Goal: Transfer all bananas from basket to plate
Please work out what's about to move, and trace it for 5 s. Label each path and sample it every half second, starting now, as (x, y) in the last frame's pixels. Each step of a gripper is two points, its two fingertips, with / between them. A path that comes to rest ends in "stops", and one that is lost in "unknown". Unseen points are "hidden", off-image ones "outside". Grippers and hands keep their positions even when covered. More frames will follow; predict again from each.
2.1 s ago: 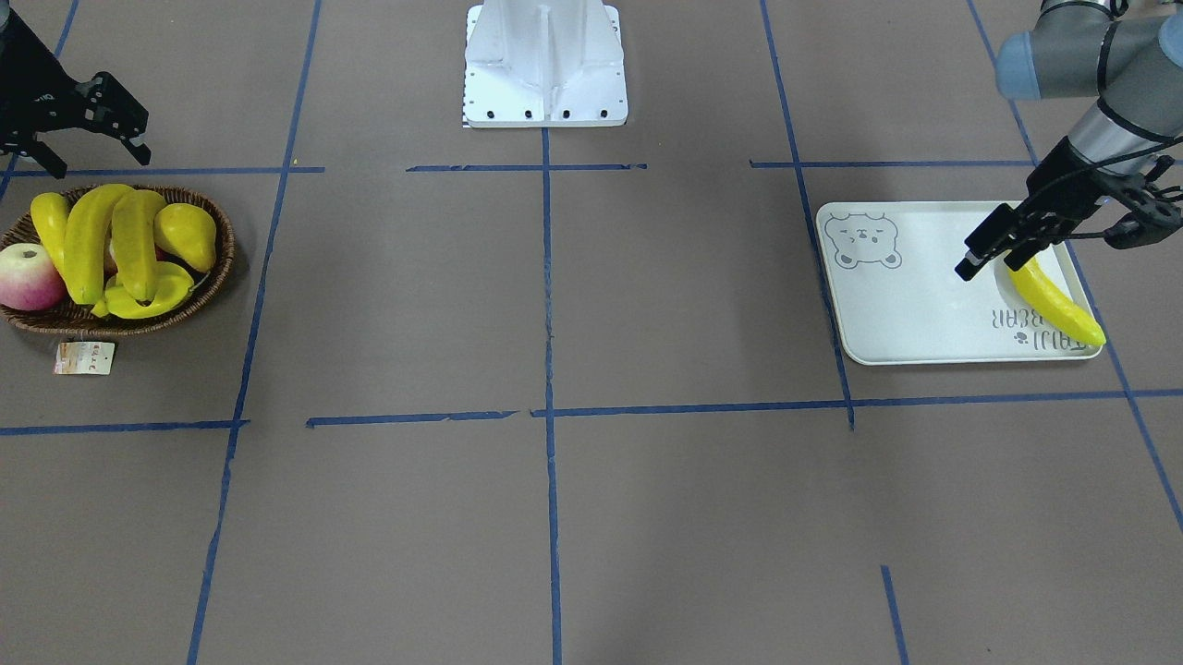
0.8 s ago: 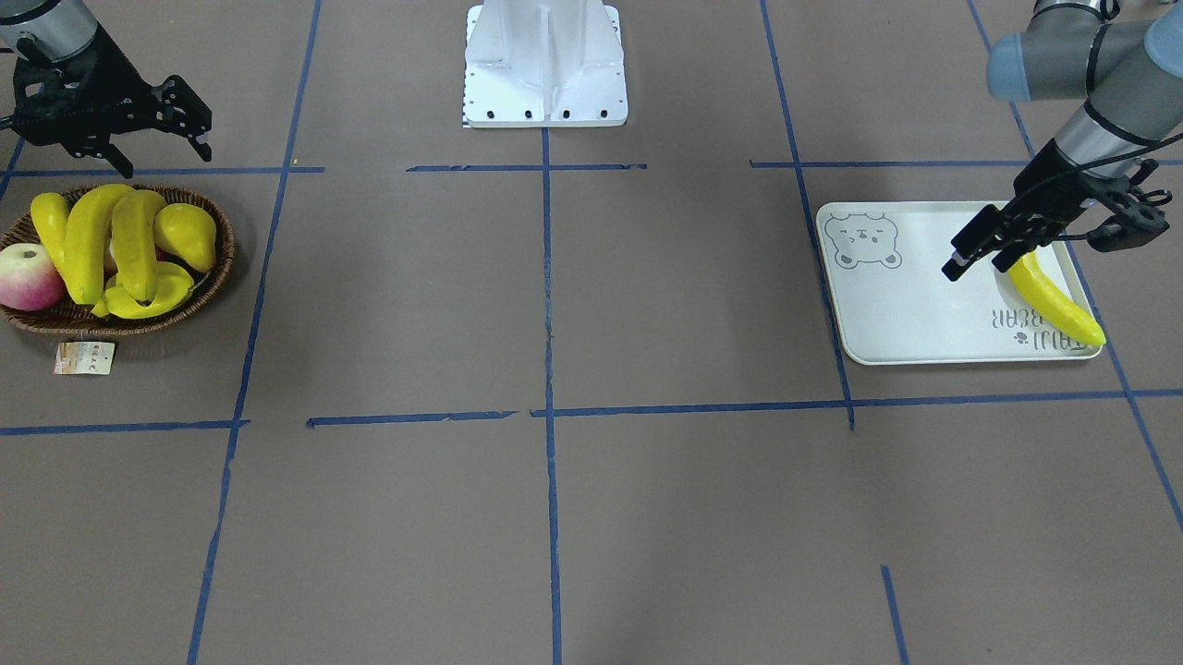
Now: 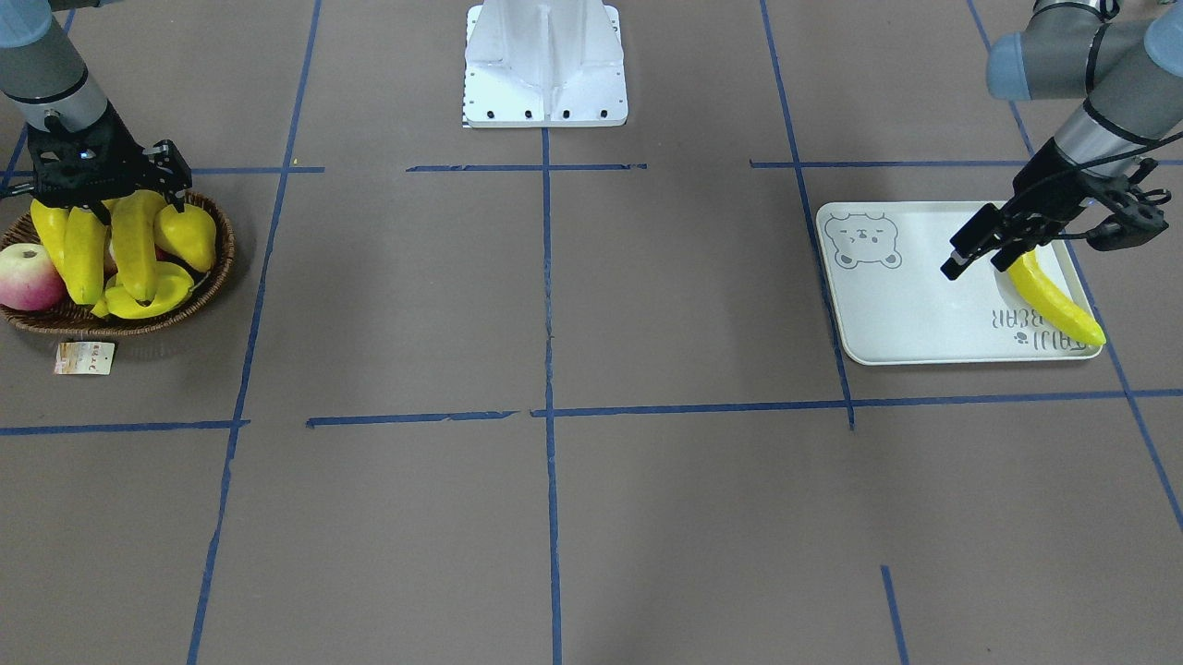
yellow banana: (135, 242) (143, 240) (151, 238) (171, 237) (244, 237) (355, 225) (467, 213) (537, 200) (559, 191) stops
robot's left gripper: (992, 269)/(946, 276) (992, 269)/(946, 277) (992, 269)/(945, 277) (989, 269)/(943, 276) (953, 274)/(905, 278) (848, 276)/(803, 279) (730, 248)/(683, 249) (659, 222)/(608, 217) (610, 209)/(561, 203) (585, 208)/(547, 204) (573, 209)/(550, 208)
robot's right gripper: (179, 209)/(111, 221) (176, 214)/(120, 224) (170, 218)/(137, 224) (181, 209)/(149, 216) (261, 211)/(230, 219) (388, 201)/(359, 210) (494, 183)/(466, 194) (557, 170)/(529, 182) (575, 159)/(547, 172) stops

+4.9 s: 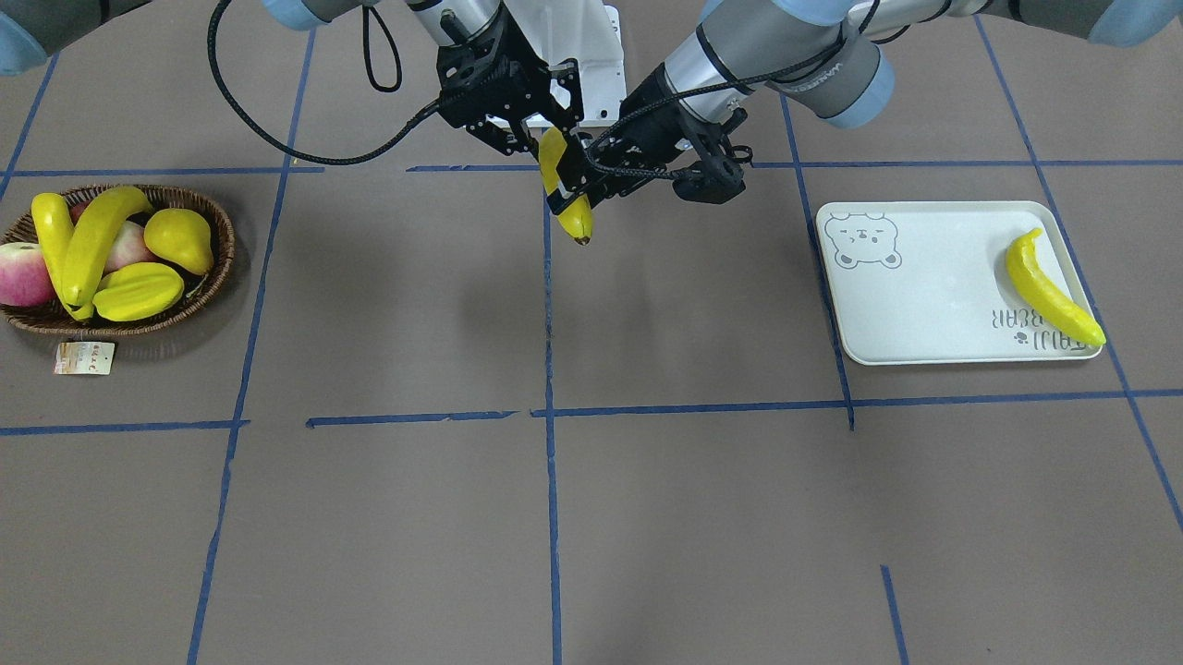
yellow banana: (564, 187) (566, 182) (593, 186) (673, 208) (754, 230) (884, 243) (979, 256) (995, 275) (1011, 293) (1019, 302) (1020, 303)
robot's left gripper: (573, 209)/(550, 208) (571, 206)/(551, 204) (587, 217)/(567, 217) (662, 255)/(643, 261) (788, 268)/(770, 278) (928, 275)/(910, 287) (1018, 286)/(1002, 300) (1036, 309)/(1021, 323) (1058, 322)/(1043, 337) (1073, 308)/(1036, 342) (1013, 284)/(968, 310)
robot's right gripper: (579, 155)/(552, 168) (584, 151)/(545, 169) (582, 147)/(517, 175) (533, 176)/(468, 196) (440, 192)/(367, 201) (351, 177)/(272, 185) (339, 173)/(259, 182) (340, 172)/(261, 182) (341, 172)/(262, 181) (332, 175)/(251, 186) (267, 168)/(184, 180)

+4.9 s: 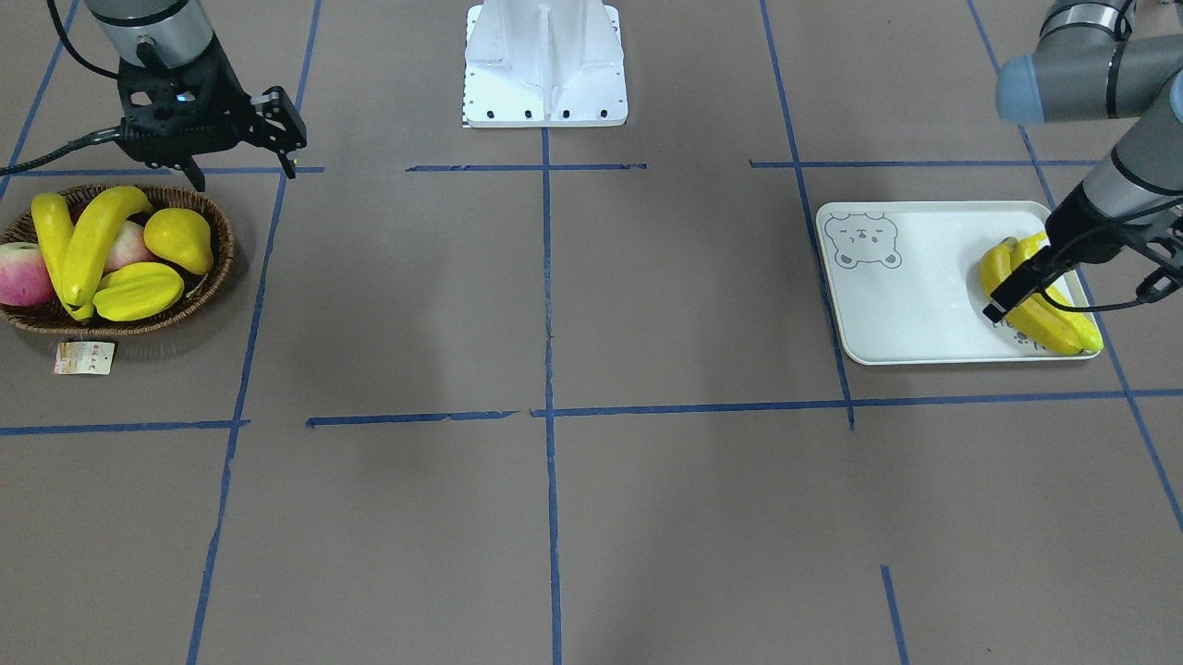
long yellow banana: (92, 242) (92, 242) (92, 242) (92, 242) (92, 242) (89, 243) (95, 244) (118, 233) (151, 213) (218, 199) (369, 198)
robot's left gripper: (1028, 288)/(984, 315) (965, 273)/(918, 297) (950, 270)/(903, 293) (940, 264)/(894, 288) (939, 263)/(892, 287) (939, 263)/(893, 287) (939, 263)/(893, 287) (937, 263)/(891, 286) (918, 262)/(869, 282) (852, 256)/(802, 270) (741, 231)/(686, 231)
robot's right gripper: (283, 173)/(201, 185) (198, 152)/(116, 164) (138, 190)/(60, 192) (124, 207)/(48, 200) (134, 210)/(65, 201) (129, 212)/(84, 206) (128, 214)/(96, 210) (137, 200)/(105, 197) (188, 167)/(156, 167) (304, 176)/(276, 181) (417, 159)/(391, 167)

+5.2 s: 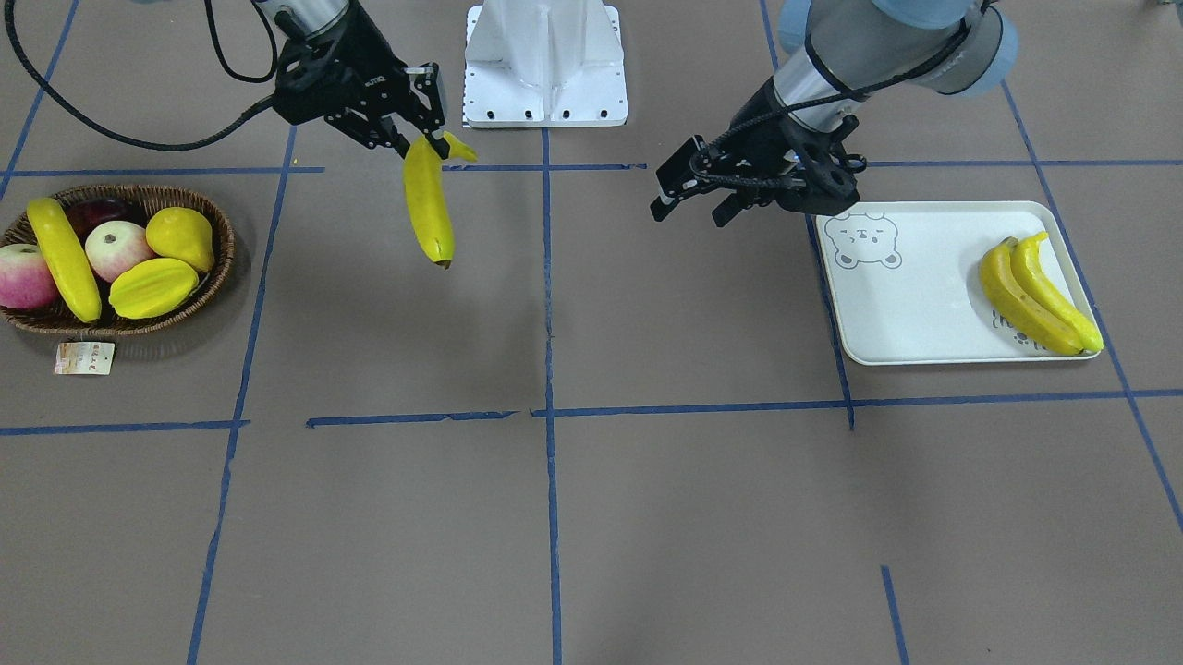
long yellow banana: (427, 198) (470, 182) (513, 167) (536, 159) (537, 158) (538, 157) (543, 159) (623, 187) (720, 221) (817, 255) (910, 265)
robot's left gripper: (707, 220)/(650, 212) (660, 210)/(603, 198) (593, 197)/(535, 187) (565, 192)/(519, 186) (551, 192)/(518, 189) (544, 192)/(522, 190) (547, 194)/(526, 192) (598, 228)/(578, 229) (706, 278)/(687, 286) (833, 292)/(818, 306) (950, 298)/(938, 315)
robot's right gripper: (455, 154)/(428, 163) (518, 130)/(492, 142) (542, 121)/(516, 134) (548, 118)/(522, 131) (549, 117)/(523, 130) (548, 118)/(523, 130) (559, 105)/(500, 134) (544, 117)/(481, 144) (495, 134)/(427, 148) (454, 155)/(383, 160) (449, 151)/(377, 156)

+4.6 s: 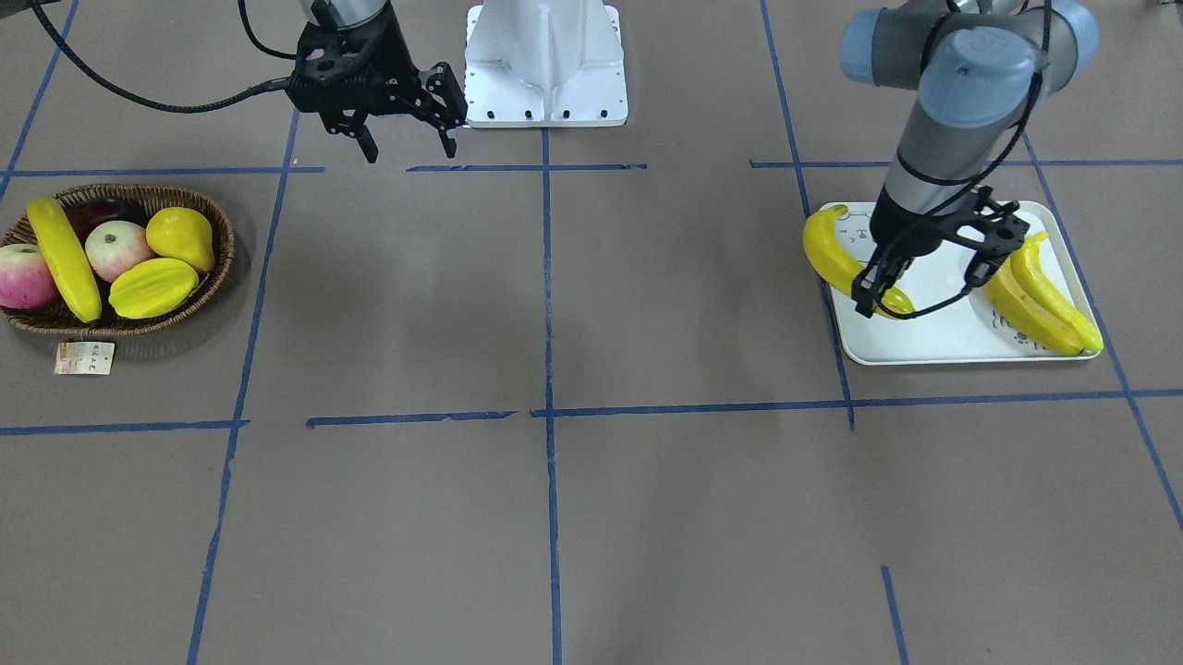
long yellow banana: (843, 264) (935, 266) (961, 276) (977, 291) (985, 303) stops
robot's left gripper: (869, 296)/(855, 311) (971, 295)/(959, 312) (1001, 307)/(990, 323) (1010, 320)/(998, 336) (1038, 310)/(1007, 347) (1023, 289)/(988, 322) (932, 262)/(886, 280) (881, 253)/(832, 266) (875, 252)/(826, 265) stops
robot's right gripper: (451, 155)/(379, 160) (449, 150)/(376, 156) (447, 150)/(375, 155) (447, 150)/(375, 155) (446, 150)/(373, 156) (369, 159)/(293, 167) (214, 169)/(130, 186) (97, 158)/(10, 184) (74, 191)/outside (84, 206)/(8, 233) (86, 211)/(16, 236)

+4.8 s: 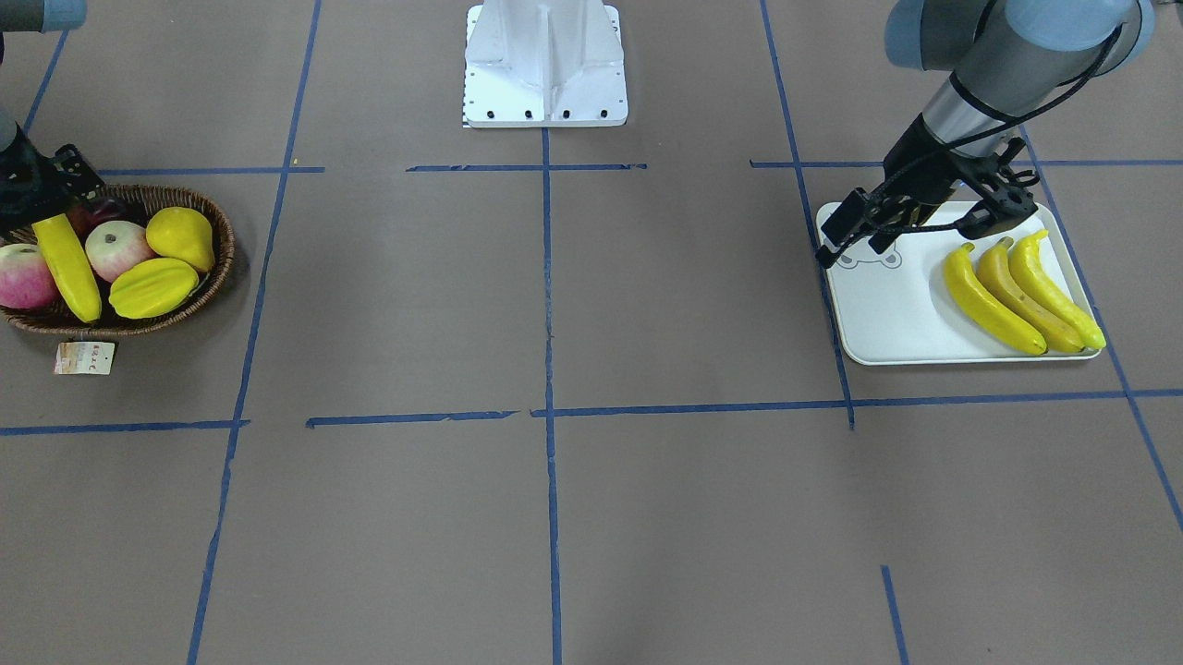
bright yellow banana: (63, 259) (64, 259) (66, 260) (77, 258) (91, 255) (104, 252) (176, 250) (276, 247) (380, 238) (489, 219) (524, 211)
robot's left gripper: (870, 251)/(822, 264) (870, 251)/(822, 264) (870, 251)/(821, 264) (870, 251)/(821, 264) (868, 250)/(819, 263) (845, 247)/(796, 258) (805, 243)/(754, 251) (744, 233)/(693, 240) (685, 216)/(634, 224) (622, 216)/(571, 219) (584, 219)/(532, 218)
robot's right gripper: (86, 209)/(12, 235) (84, 214)/(19, 237) (74, 218)/(18, 237) (65, 225)/(32, 236) (73, 215)/(40, 227) (97, 205)/(63, 217) (198, 211)/(166, 224) (341, 205)/(315, 220) (453, 190)/(430, 206) (529, 181)/(509, 199) (550, 173)/(530, 191)

